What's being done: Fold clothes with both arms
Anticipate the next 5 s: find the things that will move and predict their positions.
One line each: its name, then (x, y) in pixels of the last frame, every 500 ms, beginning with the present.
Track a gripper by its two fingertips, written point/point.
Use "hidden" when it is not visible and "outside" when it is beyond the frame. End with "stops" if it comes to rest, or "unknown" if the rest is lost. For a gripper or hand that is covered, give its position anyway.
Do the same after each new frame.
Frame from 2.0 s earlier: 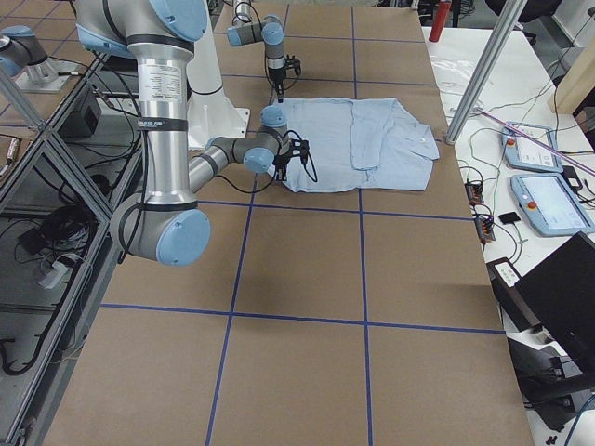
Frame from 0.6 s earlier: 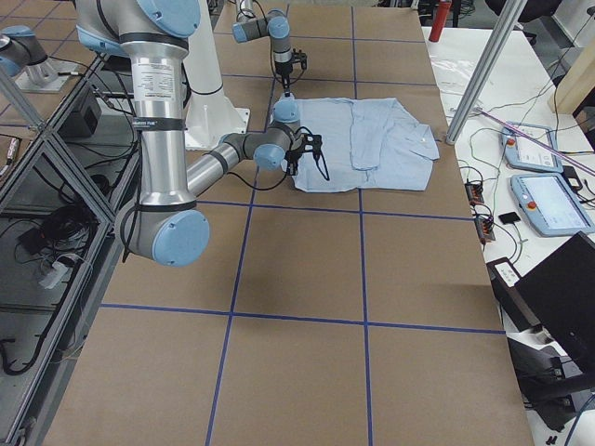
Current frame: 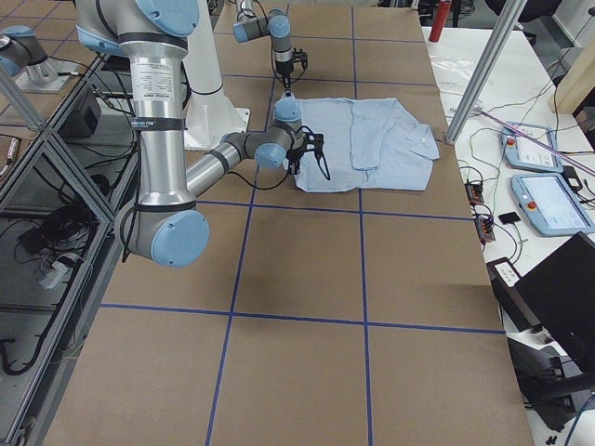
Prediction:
light blue shirt: (357, 145) (365, 144) (374, 143) (378, 143) (383, 142) stops
robot's left gripper: (289, 96)/(289, 96) (309, 86)/(309, 86) (339, 71)/(339, 71) (361, 79)/(362, 79) (378, 81)/(378, 82) (387, 87)/(387, 88) (390, 90)/(390, 90) (391, 89)/(391, 89) (391, 89)/(391, 89) (385, 82)/(389, 89) (384, 77)/(389, 86)
robot's right gripper: (298, 172)/(298, 172) (314, 161)/(314, 161) (345, 154)/(345, 154) (382, 155)/(382, 155) (400, 151)/(400, 151) (410, 159)/(410, 159) (412, 164)/(412, 164) (412, 165)/(412, 165) (413, 160)/(412, 164) (407, 151)/(404, 171) (373, 166)/(371, 186)

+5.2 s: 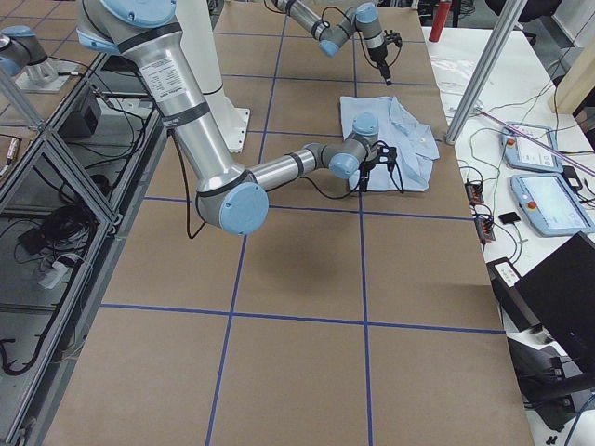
light blue shirt: (385, 146) (385, 146) (385, 146) (371, 154) (352, 165) (332, 176) (311, 179) (297, 180) stops
robot's left gripper: (384, 77)/(389, 85) (384, 76)/(389, 85) (384, 76)/(389, 85) (384, 76)/(389, 85) (383, 74)/(388, 82) (379, 73)/(384, 82) (374, 74)/(378, 82) (368, 79)/(372, 87) (334, 104)/(338, 111) (320, 120)/(325, 127) (319, 122)/(324, 130)
robot's right gripper: (366, 171)/(364, 191) (357, 176)/(354, 194) (354, 179)/(353, 192) (349, 185)/(349, 185) (320, 183)/(320, 183) (267, 174)/(267, 174) (231, 158)/(231, 159) (237, 137)/(238, 153) (274, 125)/(276, 149) (283, 122)/(285, 147) (284, 123)/(286, 147)

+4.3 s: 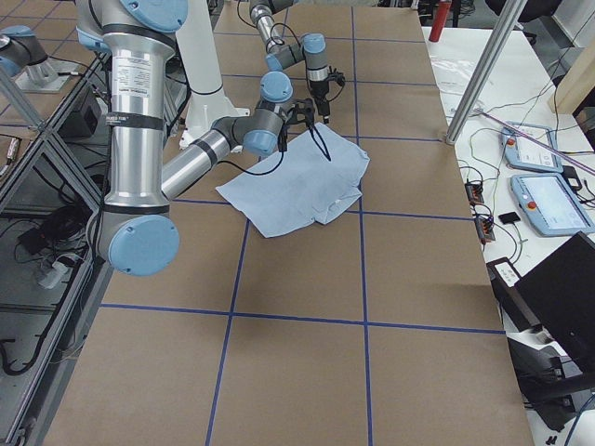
light blue shirt: (297, 180) (297, 180) (297, 180) (297, 180) (308, 172) (329, 158) (349, 144) (351, 143) stops
robot's left gripper: (322, 116)/(327, 124) (320, 122)/(324, 129) (318, 123)/(322, 131) (317, 126)/(320, 131) (321, 126)/(321, 126) (352, 111)/(352, 111) (394, 104)/(394, 104) (409, 107)/(409, 107) (409, 107)/(410, 110) (406, 99)/(410, 107) (379, 91)/(382, 98)
robot's right gripper: (282, 123)/(283, 147) (284, 122)/(286, 147) (285, 123)/(286, 148) (285, 124)/(286, 148) (286, 125)/(287, 150) (290, 128)/(291, 152) (298, 129)/(298, 153) (301, 129)/(302, 153) (303, 130)/(303, 154) (306, 131)/(306, 155) (309, 136)/(309, 160)

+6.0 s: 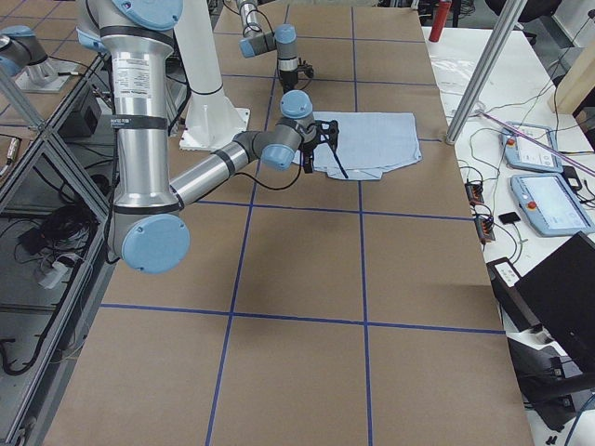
robot's right gripper: (312, 147)/(312, 170) (312, 148)/(311, 171) (312, 149)/(311, 171) (312, 150)/(311, 173) (312, 150)/(311, 173) (309, 149)/(308, 172) (299, 144)/(293, 164) (288, 130)/(279, 146) (289, 135)/(276, 148) (293, 139)/(279, 151) (294, 142)/(280, 154)

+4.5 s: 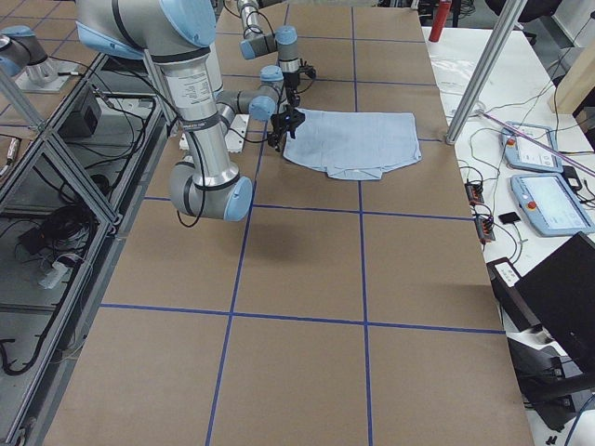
robot's right gripper: (292, 139)/(279, 151) (294, 142)/(280, 154) (295, 144)/(281, 156) (294, 144)/(280, 155) (292, 145)/(278, 156) (289, 148)/(275, 159) (289, 147)/(276, 158) (291, 147)/(277, 158) (293, 148)/(279, 159) (291, 149)/(280, 159) (288, 150)/(285, 153)

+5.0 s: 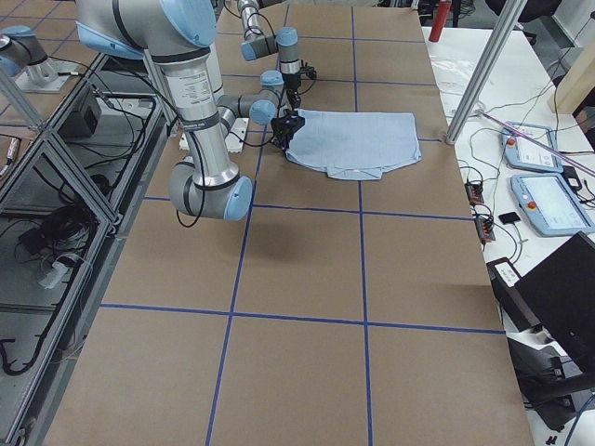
light blue shirt: (353, 142) (353, 142) (351, 142) (342, 140) (325, 138) (327, 139) (330, 140) (333, 141) (339, 140) stops
robot's left gripper: (296, 116)/(296, 116) (296, 116)/(296, 116) (295, 114)/(295, 115) (285, 103)/(285, 103) (265, 92)/(266, 93) (275, 89)/(275, 89) (307, 91)/(307, 91) (324, 96)/(324, 96) (338, 93)/(338, 93) (347, 97)/(347, 97) (351, 96)/(351, 96)
robot's right gripper: (287, 150)/(285, 153) (287, 147)/(287, 147) (287, 140)/(287, 140) (279, 132)/(279, 133) (266, 120)/(266, 120) (274, 123)/(274, 123) (301, 128)/(301, 128) (327, 132)/(327, 132) (346, 131)/(346, 131) (357, 133)/(357, 133) (362, 132)/(362, 132)

